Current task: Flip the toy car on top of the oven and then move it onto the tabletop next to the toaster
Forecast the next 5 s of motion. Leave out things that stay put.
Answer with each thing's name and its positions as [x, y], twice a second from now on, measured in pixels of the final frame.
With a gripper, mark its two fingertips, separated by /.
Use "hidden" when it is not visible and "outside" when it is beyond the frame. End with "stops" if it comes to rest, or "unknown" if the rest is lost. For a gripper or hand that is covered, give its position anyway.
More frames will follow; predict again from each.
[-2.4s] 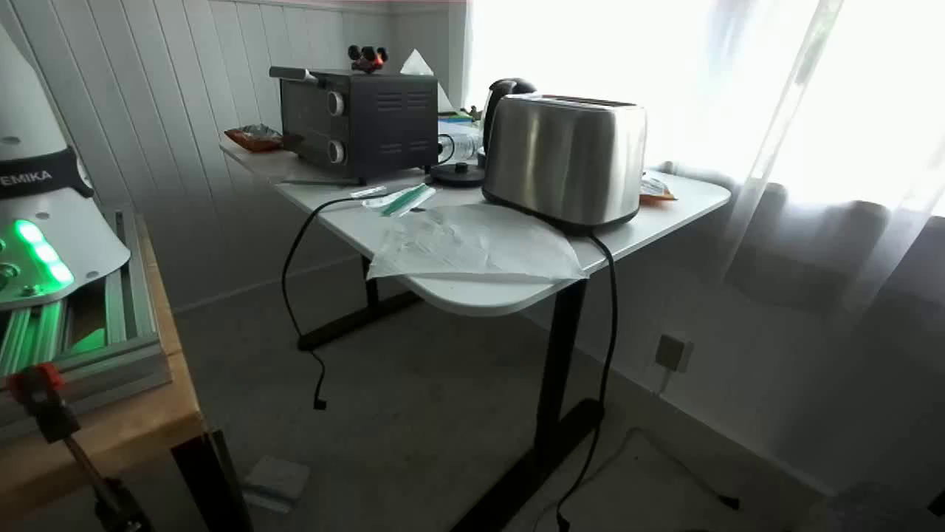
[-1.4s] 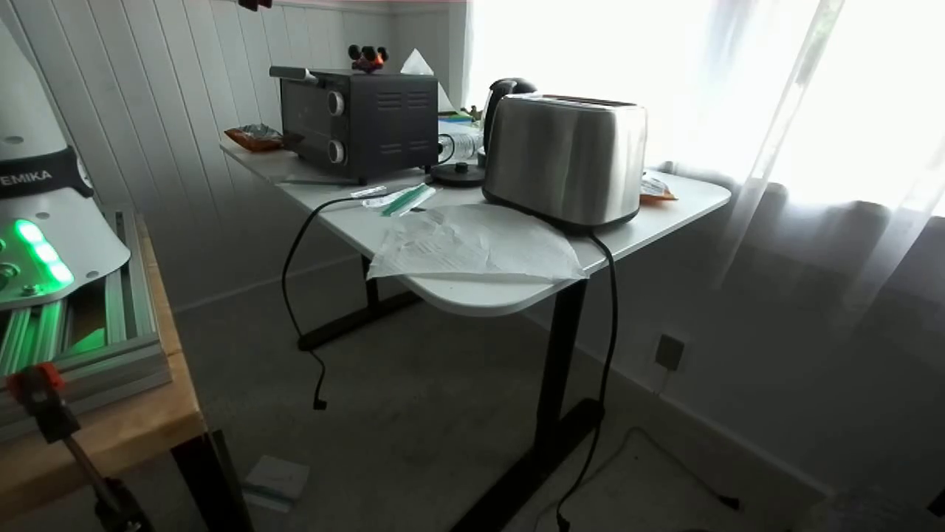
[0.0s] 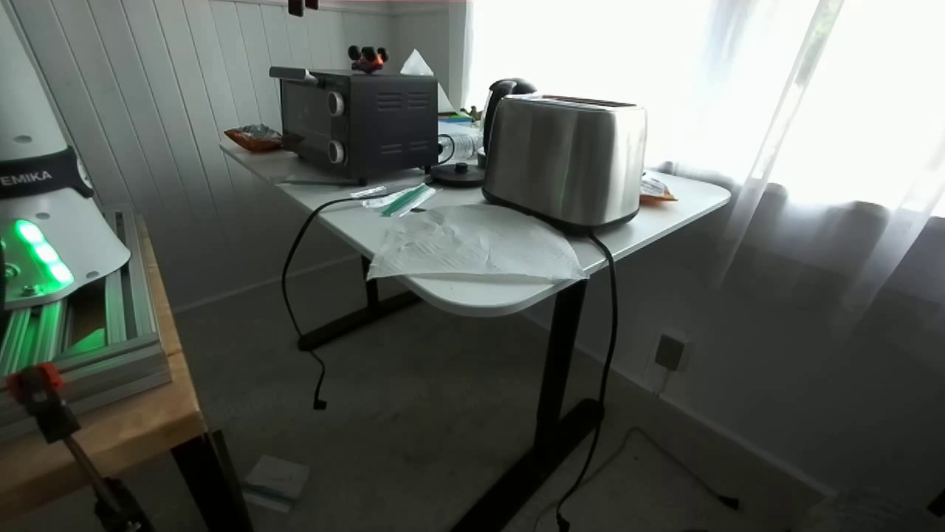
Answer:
gripper: [297, 15]/[312, 9] [328, 29]/[339, 23] [359, 40]/[368, 33] [379, 55]/[387, 48] [381, 65]/[389, 60] [376, 69]/[386, 65] [373, 72]/[380, 69] [374, 73]/[378, 71] [376, 71]/[380, 70] [371, 66]/[383, 62] [377, 54]/[384, 42]

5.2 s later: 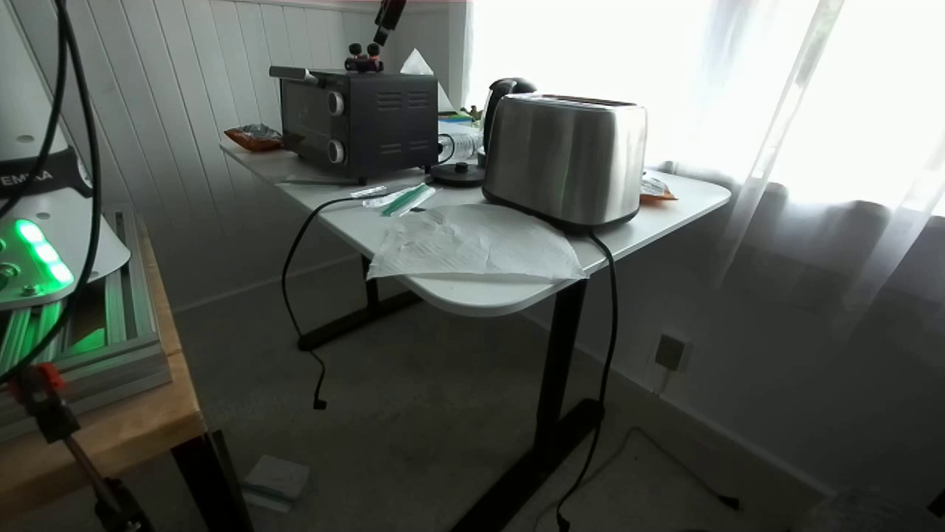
gripper: [377, 44]/[378, 28] [380, 37]/[377, 19] [384, 48]/[365, 26] [383, 46]/[351, 25] [385, 44]/[346, 25] [383, 44]/[343, 25] [386, 50]/[346, 32] [386, 63]/[347, 46] [381, 70]/[342, 54] stops

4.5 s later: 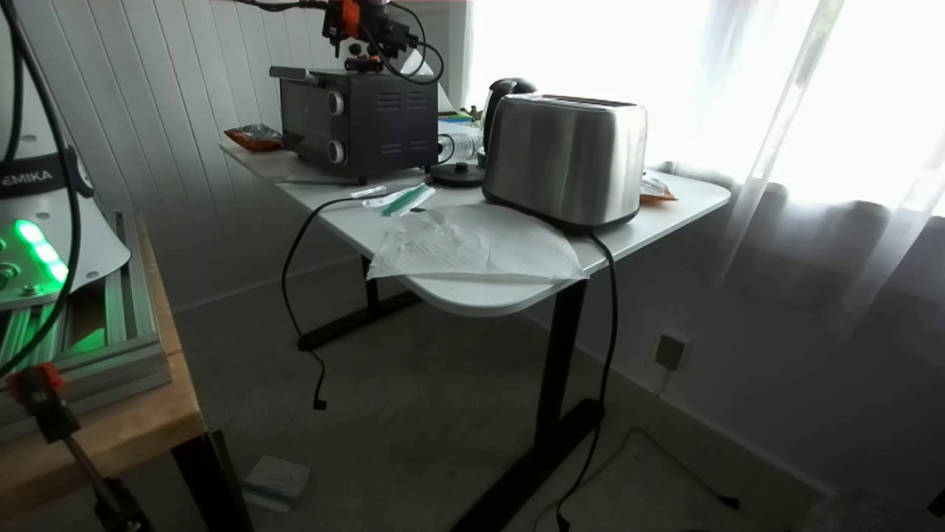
blue and red toy car: [363, 59] [363, 59] [362, 59] [361, 58] [354, 52] [350, 43] [351, 21] [359, 31] [367, 40] [372, 34] [370, 45]
gripper: [378, 69]/[338, 57] [378, 68]/[338, 58] [373, 68]/[342, 59] [374, 67]/[342, 59] [370, 58]/[337, 53] [367, 48]/[332, 47] [368, 13]/[332, 13] [375, 37]/[340, 35] [386, 39]/[351, 38] [389, 33]/[354, 30] [385, 54]/[350, 49]

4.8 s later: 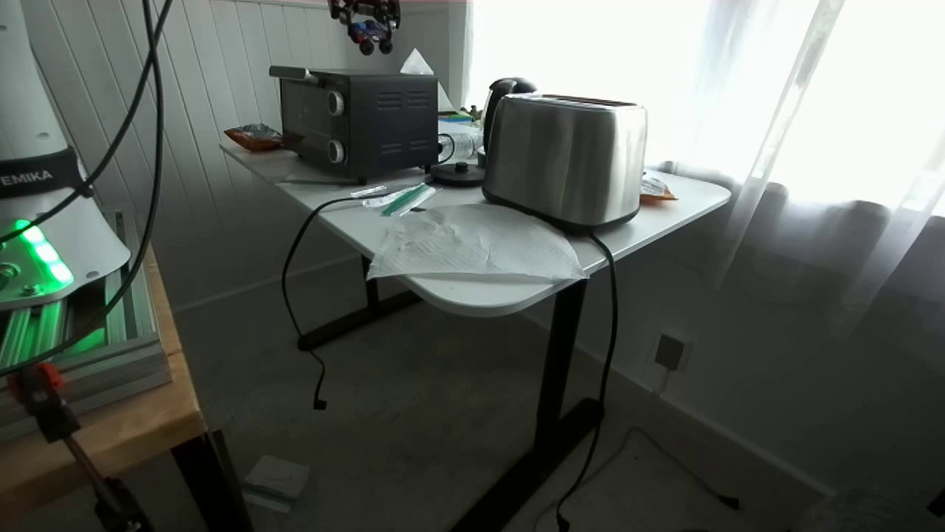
blue and red toy car: [371, 35] [369, 58] [372, 59] [372, 61] [372, 61] [372, 61] [372, 61] [372, 61] [372, 58] [373, 52] [379, 47]
gripper: [388, 35]/[353, 31] [386, 60]/[352, 55] [391, 66]/[349, 58] [401, 57]/[359, 50] [417, 47]/[376, 41] [431, 45]/[390, 41] [411, 42]/[372, 36] [389, 43]/[354, 35] [394, 62]/[361, 56] [386, 66]/[365, 63] [389, 51]/[369, 49]

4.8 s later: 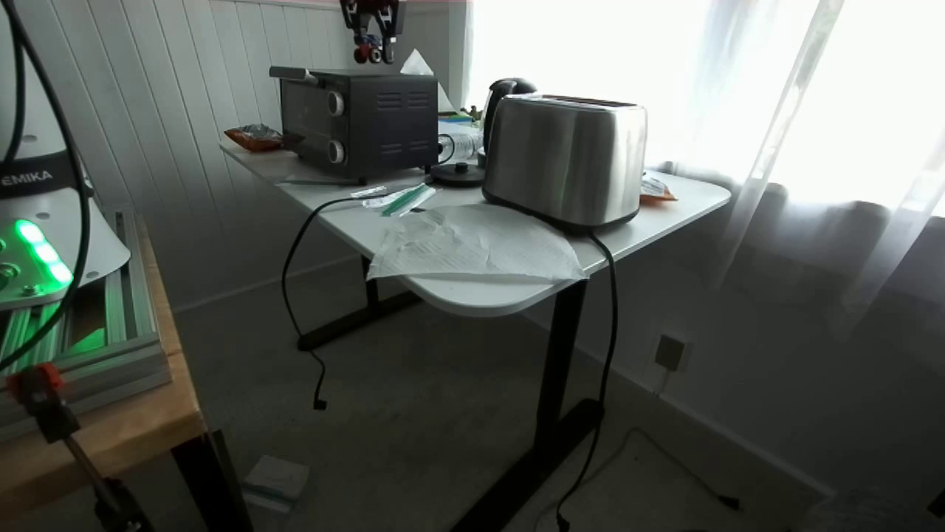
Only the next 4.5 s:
blue and red toy car: [374, 49] [387, 44] [401, 39] [424, 62] [440, 96] [434, 145] [434, 178] [435, 183] [435, 188] [436, 192]
gripper: [386, 58]/[366, 55] [403, 47]/[382, 45] [417, 48]/[396, 45] [433, 62]/[412, 59] [455, 105]/[433, 99] [446, 158]/[426, 148] [447, 189]/[428, 177] [448, 199]/[430, 188] [456, 195]/[428, 178] [453, 146]/[416, 132]

